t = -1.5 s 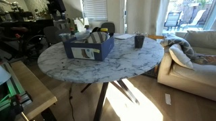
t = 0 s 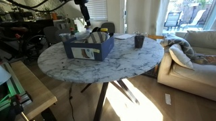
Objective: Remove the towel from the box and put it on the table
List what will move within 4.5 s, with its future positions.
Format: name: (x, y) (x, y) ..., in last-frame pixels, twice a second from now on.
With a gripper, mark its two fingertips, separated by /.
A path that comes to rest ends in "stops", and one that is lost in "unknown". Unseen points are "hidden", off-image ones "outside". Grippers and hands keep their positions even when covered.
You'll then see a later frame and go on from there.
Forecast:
grey and white striped towel: (94, 40) (94, 40) (94, 42) (95, 39) (97, 24) (116, 18) (136, 13) (137, 21) (130, 31) (122, 38)
gripper: (89, 26)/(87, 22) (93, 36)/(93, 30) (97, 40)/(97, 37) (96, 34)/(96, 34) (99, 2)/(99, 2) outside outside outside (129, 7)/(129, 7) (118, 17)/(118, 17)

